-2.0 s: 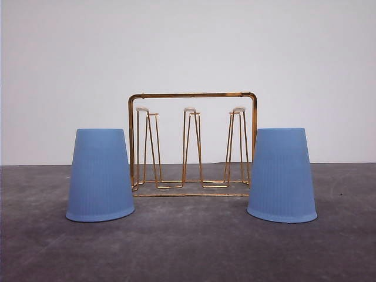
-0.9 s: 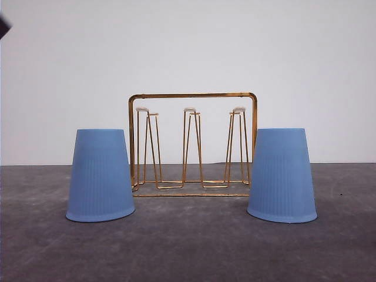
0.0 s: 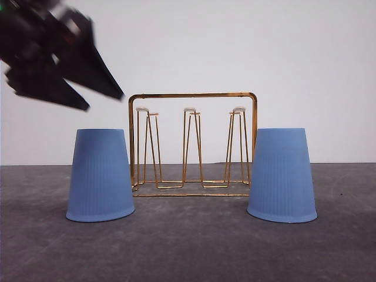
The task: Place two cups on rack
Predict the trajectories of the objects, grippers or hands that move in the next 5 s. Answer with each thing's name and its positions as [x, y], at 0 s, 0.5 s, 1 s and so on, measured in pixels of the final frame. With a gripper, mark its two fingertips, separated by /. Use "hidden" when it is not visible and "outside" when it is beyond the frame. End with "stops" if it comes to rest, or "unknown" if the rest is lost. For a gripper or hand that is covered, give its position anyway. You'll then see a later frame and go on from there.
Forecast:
blue ribbed cup: [100, 176] [104, 127] [109, 77] [125, 63] [137, 122] [140, 140] stops
blue ribbed cup: [282, 176] [282, 176] [282, 176] [282, 176] [282, 176] [282, 176] [282, 176] [282, 176] [275, 139] [257, 45] [239, 116]
robot's left gripper: [100, 104]/[124, 96] [114, 169]/[129, 168] [116, 95]/[131, 88] [127, 56]/[143, 51] [136, 134]/[162, 130] [118, 94]/[136, 85] [48, 105]/[71, 92] [31, 105]/[56, 90] [31, 105]/[57, 90] [32, 105]/[58, 89] [39, 99]/[64, 84]
robot's right gripper: outside outside outside outside outside outside [340, 37]/[368, 57] [264, 121]/[294, 131] [264, 164]/[283, 170] [236, 39]/[253, 46] [220, 115]/[237, 117]

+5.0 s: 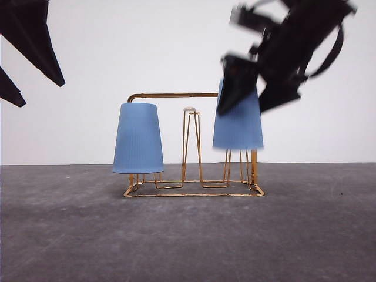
blue ribbed cup: [239, 116] [240, 140] [237, 140] stops
robot's left gripper: [39, 99]/[64, 84] [39, 99]/[64, 84] [27, 88]/[51, 74] outside outside outside outside outside stops
robot's right gripper: [220, 115]/[237, 117] [222, 138]/[250, 141] [256, 69]/[285, 80] [305, 81]/[337, 98] [323, 94]/[325, 95] [323, 94]/[325, 95] [323, 94]/[325, 95] [323, 94]/[325, 95] [323, 94]/[325, 95] outside outside

